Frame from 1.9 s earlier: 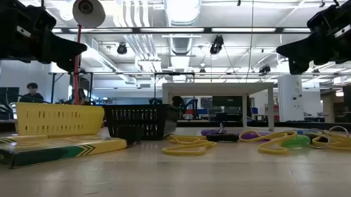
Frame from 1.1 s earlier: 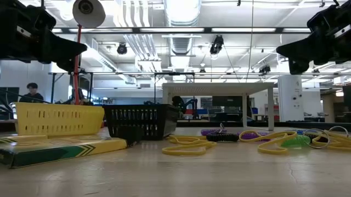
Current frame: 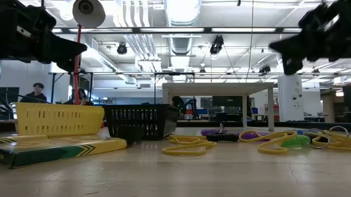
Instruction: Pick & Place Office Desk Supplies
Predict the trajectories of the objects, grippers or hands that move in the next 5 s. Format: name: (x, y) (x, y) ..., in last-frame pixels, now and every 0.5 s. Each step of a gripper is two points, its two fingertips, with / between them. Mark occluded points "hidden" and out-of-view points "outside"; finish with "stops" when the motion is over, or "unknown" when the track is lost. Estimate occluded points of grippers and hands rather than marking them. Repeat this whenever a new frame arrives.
black plastic basket: (141, 121) (141, 121) (141, 121) (141, 121) (141, 121) (143, 121) (148, 119) (157, 72) (176, 67) (192, 74) (190, 77)
black tape roll: (129, 135) (129, 135) (129, 135) (129, 135) (129, 135) (129, 135) (115, 120) (130, 132) (126, 134) stops
robot's right gripper: (268, 50)/(268, 50) (240, 73)/(237, 76) (179, 62)/(178, 67) (143, 86)/(134, 83) (132, 108)/(123, 105) (135, 113)/(125, 111) (136, 110)/(136, 110) (157, 59)/(157, 59) (181, 53)/(181, 53) (196, 68)/(196, 68) (192, 76)/(192, 76)

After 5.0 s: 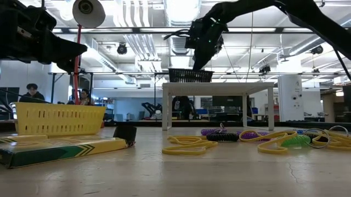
black plastic basket: (190, 77) (189, 77) (189, 77) (189, 77) (187, 77) (183, 76) (184, 77) stops
robot's right gripper: (192, 75)/(192, 76) (188, 62)/(188, 63) (183, 57)/(183, 57) (188, 72)/(188, 73) (186, 75)/(186, 75) (181, 73)/(181, 73) (183, 79)/(183, 79) (183, 78)/(183, 78) (182, 74)/(182, 74) (183, 75)/(183, 75) (185, 76)/(184, 76)

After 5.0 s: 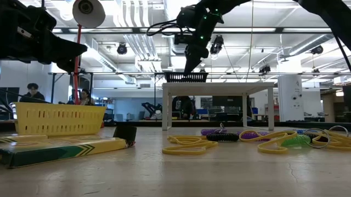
yellow plastic basket: (59, 120) (59, 120) (59, 120) (59, 120) (59, 120) (59, 120) (59, 120) (59, 120) (64, 120) (97, 118) (113, 117)
black tape roll: (125, 135) (125, 135) (125, 135) (125, 135) (125, 135) (125, 135) (125, 135) (125, 135) (125, 135) (127, 135) (132, 134)
robot's left gripper: (87, 50)/(86, 49) (87, 50)/(86, 49) (87, 50)/(86, 49) (87, 50)/(86, 50) (87, 52)/(86, 52) (87, 48)/(86, 47) (72, 70)/(72, 70) (36, 95)/(38, 94) (41, 113)/(44, 112) (86, 112)/(86, 112) (112, 111)/(111, 111)
robot's right gripper: (185, 76)/(184, 76) (177, 44)/(177, 44) (131, 37)/(129, 40) (112, 59)/(111, 61) (150, 81)/(149, 83) (169, 72)/(169, 73) (169, 73)/(170, 74) (167, 68)/(167, 69) (166, 66)/(166, 67) (161, 60)/(161, 65) (146, 94)/(147, 98)

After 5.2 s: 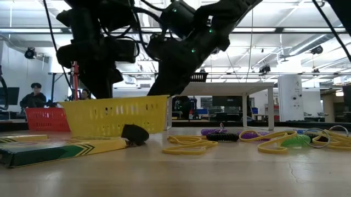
yellow plastic basket: (114, 117) (127, 117) (163, 57) (184, 65) (188, 72) (189, 72) (190, 72) (190, 72) (186, 72) stops
black tape roll: (135, 134) (143, 136) (159, 136) stops
robot's left gripper: (111, 109)/(110, 109) (119, 87)/(116, 86) (125, 63)/(124, 60) (134, 58)/(134, 54) (135, 56)/(135, 51) (135, 56)/(135, 51) (134, 62)/(135, 57) (131, 76)/(133, 72) (140, 72)/(143, 68) (143, 71)/(146, 68) (124, 80)/(126, 78)
robot's right gripper: (147, 102)/(148, 105) (159, 104)/(159, 104) (185, 49)/(185, 49) (202, 59)/(202, 59) (202, 66)/(202, 66) (201, 66)/(201, 66) (210, 52)/(209, 54) (222, 77)/(223, 77) (211, 72)/(212, 72) (209, 72)/(210, 72) (214, 61)/(215, 61)

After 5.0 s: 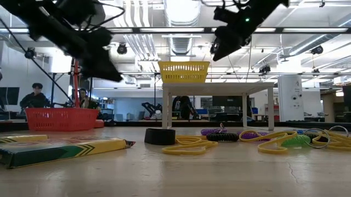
red plastic basket: (61, 119) (61, 119) (66, 119) (79, 116) (96, 111) (113, 120) (113, 120) (113, 120) (164, 89) (228, 49) (241, 59)
robot's left gripper: (120, 81)/(122, 79) (85, 97)/(89, 96) (86, 113)/(93, 113) (92, 113)/(92, 113) (94, 102)/(93, 101) (122, 91)/(114, 82) (84, 57)/(77, 45) (76, 67)/(71, 53) (76, 70)/(71, 56) (76, 70)/(71, 56) (77, 68)/(72, 53)
robot's right gripper: (214, 61)/(214, 61) (203, 51)/(204, 51) (207, 43)/(207, 44) (207, 38)/(207, 39) (209, 30)/(208, 32) (191, 39)/(190, 43) (128, 80)/(132, 84) (107, 108)/(109, 108) (163, 13)/(163, 13) (241, 13)/(240, 13) (240, 63)/(239, 63)

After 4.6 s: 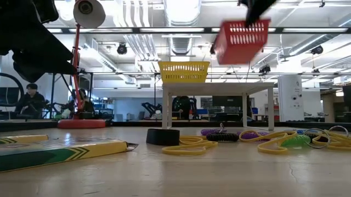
red plastic basket: (241, 42) (241, 63) (241, 75) stops
blue coil wristband: (299, 134) (299, 134) (299, 134) (299, 134) (299, 134) (299, 134) (299, 134) (299, 134) (275, 113) (201, 34) (230, 68)
robot's left gripper: (76, 70)/(71, 56) (77, 67)/(73, 52) (80, 65)/(76, 50) (80, 65)/(76, 50) (80, 66)/(76, 52) (84, 61)/(80, 46) (84, 60)/(80, 45) (86, 60)/(82, 47) (113, 67)/(116, 65) (124, 69)/(128, 68) (125, 72)/(128, 69)
robot's right gripper: (246, 30)/(246, 30) (242, 68)/(242, 68) (246, 76)/(245, 75) (239, 61)/(237, 60) (240, 12)/(237, 17) (294, 56)/(292, 62) (287, 119)/(292, 118) (297, 136)/(299, 135) (275, 117)/(275, 117) (199, 31)/(199, 31) (229, 65)/(229, 65)

